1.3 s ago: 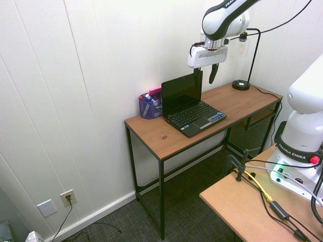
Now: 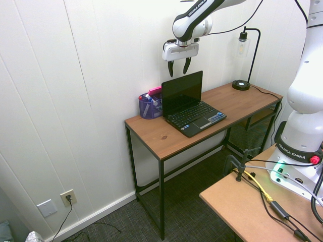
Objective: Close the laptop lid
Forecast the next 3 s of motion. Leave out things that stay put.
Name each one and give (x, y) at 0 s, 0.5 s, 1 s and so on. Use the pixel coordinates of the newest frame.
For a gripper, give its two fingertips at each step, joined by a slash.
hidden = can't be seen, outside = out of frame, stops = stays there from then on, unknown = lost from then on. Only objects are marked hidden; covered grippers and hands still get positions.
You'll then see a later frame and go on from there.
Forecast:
black laptop: (191, 106) (191, 106) (191, 106) (191, 106) (193, 108) (194, 112) (195, 116)
robot gripper: (172, 77)/(184, 74) (173, 81)/(180, 79) (175, 82)/(178, 81) (176, 82)/(177, 82) (184, 88)/(185, 88) (193, 97)/(195, 96) (200, 106)/(202, 105)

